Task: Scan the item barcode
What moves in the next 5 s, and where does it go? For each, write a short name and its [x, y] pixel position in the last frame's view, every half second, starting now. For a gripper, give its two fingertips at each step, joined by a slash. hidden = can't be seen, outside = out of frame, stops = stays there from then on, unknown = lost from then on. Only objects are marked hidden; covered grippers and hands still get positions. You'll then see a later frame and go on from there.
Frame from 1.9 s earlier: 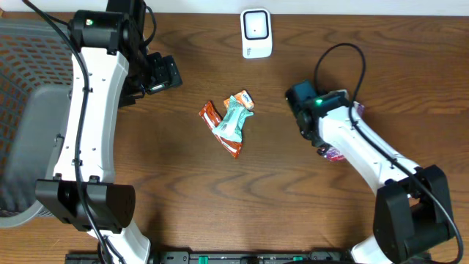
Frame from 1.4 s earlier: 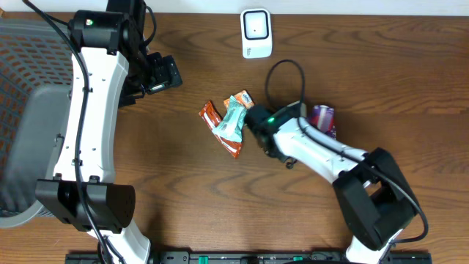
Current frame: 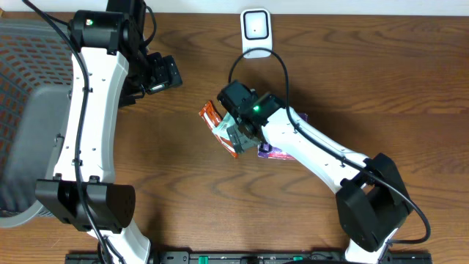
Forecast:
pink and purple pack: [283, 136] [284, 136] [287, 136] [289, 132] [289, 126] [292, 122] [303, 129] [310, 133] [309, 133] [303, 119] [289, 84]
robot's right gripper: [242, 140]/[274, 127] [252, 148]/[279, 135] [268, 150]/[283, 143] [271, 135]/[272, 134] [263, 109]/[263, 109] [303, 121]/[307, 124] [323, 129]/[350, 143] [331, 132]/[361, 144] [316, 125]/[344, 134] [302, 139]/[303, 139] [289, 47]/[291, 48]

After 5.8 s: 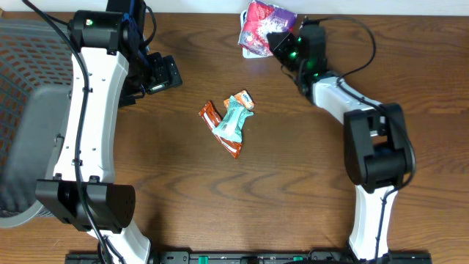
pink and purple pack: [267, 28] [378, 43] [439, 93] [446, 116] stops
mint green packet: [233, 120] [233, 120] [233, 120] [233, 120] [233, 120] [233, 120] [233, 120] [246, 130] [256, 137] stops
red snack bar: [221, 130] [221, 130] [221, 130] [221, 130] [221, 130] [221, 130] [221, 130] [220, 138] [220, 145] stops
robot's right gripper: [271, 35]/[272, 37] [390, 41]/[392, 43] [449, 91]/[461, 114] [444, 54]/[457, 85] [293, 86]/[318, 99] [233, 108]/[263, 115] [226, 123]/[248, 125] [250, 142]/[267, 141] [260, 122]/[281, 120] [248, 141]/[265, 126] [253, 146]/[264, 134]

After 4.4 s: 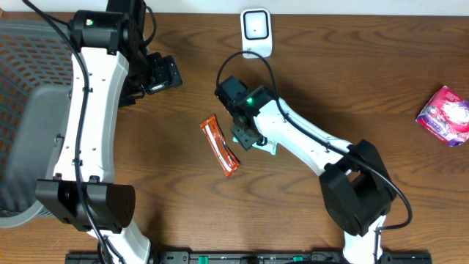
mint green packet: [256, 137] [256, 140] [260, 141] [269, 139] [278, 137] [277, 138] [281, 137] [302, 123] [301, 128] [301, 131] [301, 132]
robot's right gripper: [248, 139]/[265, 126] [251, 148]/[264, 134] [257, 145]/[261, 142] [272, 134]/[281, 134] [284, 133]/[296, 136] [273, 127]/[284, 131] [275, 133]/[275, 133] [314, 110]/[314, 110] [321, 118]/[322, 118] [287, 110]/[306, 107] [295, 121]/[323, 114]

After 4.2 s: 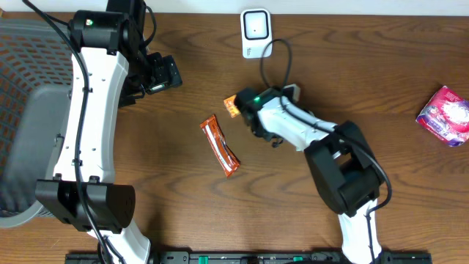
mint green packet: [300, 130] [301, 131] [301, 133] [300, 134] [299, 132] [311, 130] stops
robot's right gripper: [300, 124]/[315, 122] [283, 99]/[310, 95] [296, 128]/[323, 123] [292, 142]/[307, 139] [294, 132]/[305, 129] [302, 124]/[314, 122] [294, 131]/[314, 126] [300, 127]/[318, 122] [299, 124]/[321, 120] [305, 126]/[326, 130] [303, 124]/[316, 127]

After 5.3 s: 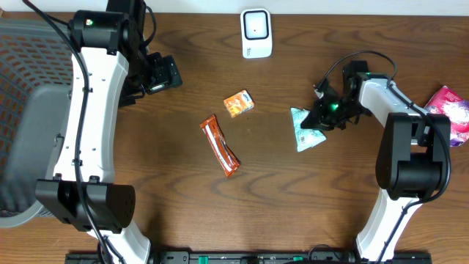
mint green packet: [306, 129] [305, 131] [303, 132] [303, 133] [303, 133] [286, 108] [265, 77] hidden hidden hidden hidden
robot's right gripper: [305, 127]/[305, 127] [332, 116]/[333, 116] [301, 126]/[313, 124] [275, 106]/[305, 100] [296, 126]/[320, 122] [296, 134]/[302, 133] [271, 70]/[273, 70] [257, 25]/[258, 25] [258, 23]/[260, 23] [275, 3]/[277, 3] [269, 15]/[271, 15]

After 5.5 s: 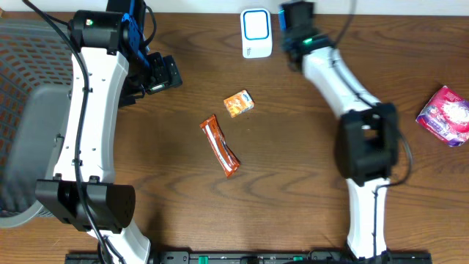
mint green packet: [287, 22] [337, 48] [387, 73] [417, 89] stops
small orange packet: [239, 103] [239, 103] [239, 103] [239, 103] [239, 103] [240, 105] [243, 111] [245, 113] [244, 114] hidden hidden
robot's right gripper: [309, 33]/[311, 34] [414, 69]/[418, 70] [406, 84]/[434, 98] [354, 32]/[375, 44] [240, 74]/[256, 76] [233, 93]/[243, 92] [245, 127]/[253, 126] [248, 101]/[266, 97] [242, 111]/[252, 109] [256, 110]/[256, 110] [296, 89]/[296, 89]

